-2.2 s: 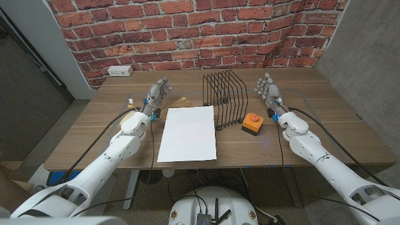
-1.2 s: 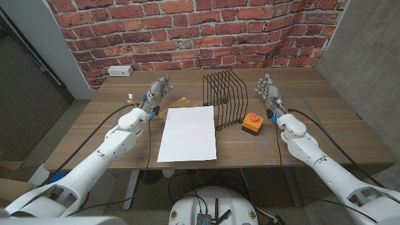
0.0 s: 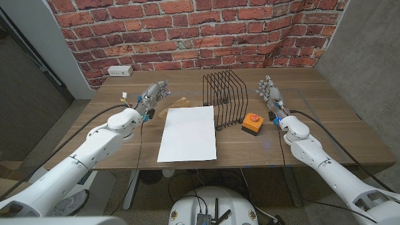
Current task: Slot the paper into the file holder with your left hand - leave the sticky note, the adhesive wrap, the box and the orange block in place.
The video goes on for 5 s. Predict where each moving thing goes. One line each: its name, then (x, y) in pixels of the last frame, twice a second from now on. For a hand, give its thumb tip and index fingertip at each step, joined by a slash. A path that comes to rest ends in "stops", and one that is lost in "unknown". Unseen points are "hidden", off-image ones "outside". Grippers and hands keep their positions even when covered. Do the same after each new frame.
left robot hand: (167, 82)/(170, 92) (164, 84)/(166, 96) (162, 87)/(163, 101) (162, 90)/(162, 103) (162, 92)/(161, 104) (162, 95)/(161, 106) (161, 100)/(162, 111) (162, 103)/(163, 116) (162, 106)/(164, 119) (163, 109)/(164, 123) (164, 113)/(165, 127)

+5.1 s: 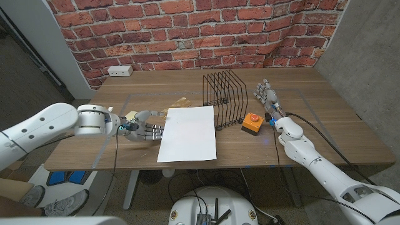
left robot hand: (164, 114)/(165, 128) (167, 116)/(167, 128) (169, 117)/(169, 128) (171, 118)/(170, 128) (174, 120)/(172, 128) (175, 121)/(174, 127) (175, 122)/(174, 126) (175, 123)/(174, 126) (175, 122)/(174, 125) (174, 121)/(173, 124) (174, 118)/(172, 122)

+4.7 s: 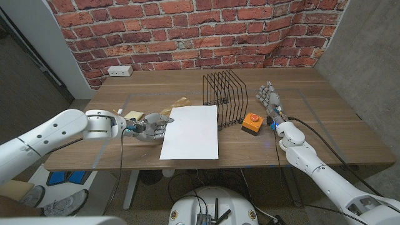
white sheet of paper: (191, 132) (189, 129) (187, 127) (184, 124) (181, 124) (178, 123) (175, 120) (173, 117) (172, 113) (173, 108) (173, 103)
left robot hand: (174, 120)/(173, 124) (173, 117)/(172, 121) (172, 113)/(170, 117) (170, 110)/(169, 113) (169, 108)/(168, 111) (167, 108)/(166, 109) (165, 103)/(164, 106) (164, 100)/(165, 102) (165, 96)/(166, 97) (167, 90)/(169, 90) (168, 84)/(170, 84)

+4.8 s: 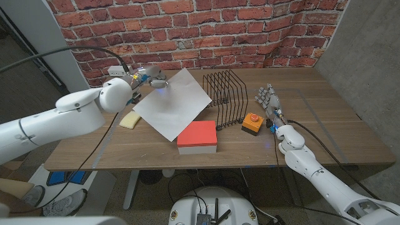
white sheet of paper: (173, 104) (173, 102) (175, 95) (178, 89) (179, 86) (180, 83) (183, 79) (187, 76) (192, 74) (195, 71) (199, 70)
left robot hand: (168, 85)/(170, 86) (169, 82)/(171, 83) (172, 77)/(174, 77) (175, 74)/(176, 73) (177, 70)/(179, 69) (179, 66)/(181, 65) (182, 62)/(183, 61) (185, 58)/(187, 56) (189, 54)/(191, 53) (193, 51)/(195, 49) (197, 48)/(200, 47)

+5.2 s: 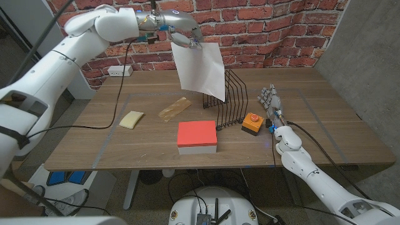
white sheet of paper: (201, 69) (202, 64) (205, 60) (208, 56) (213, 54) (217, 54) (218, 54) (220, 56) (222, 57) stops
left robot hand: (199, 47)/(202, 46) (203, 43)/(206, 41) (207, 37)/(210, 36) (212, 34)/(216, 33) (218, 32)/(221, 32) (221, 32)/(224, 32) (223, 32)/(226, 33) (224, 34)/(228, 34) stops

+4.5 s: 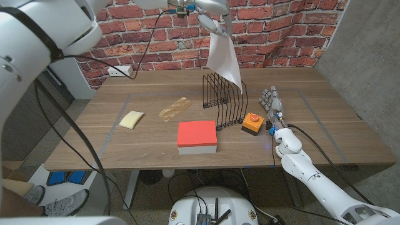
white sheet of paper: (224, 59) (224, 59) (225, 59) (224, 58) (224, 57) (224, 56) (225, 57) (226, 58) (227, 60) (227, 63) (228, 66)
left robot hand: (226, 35)/(231, 35) (226, 35)/(231, 35) (226, 35)/(231, 34) (226, 34)/(230, 33) (226, 34)/(229, 32) (225, 33)/(229, 31) (225, 35)/(229, 32) (226, 37)/(228, 33) (226, 39)/(228, 35) (228, 43)/(230, 38) (230, 46)/(232, 41)

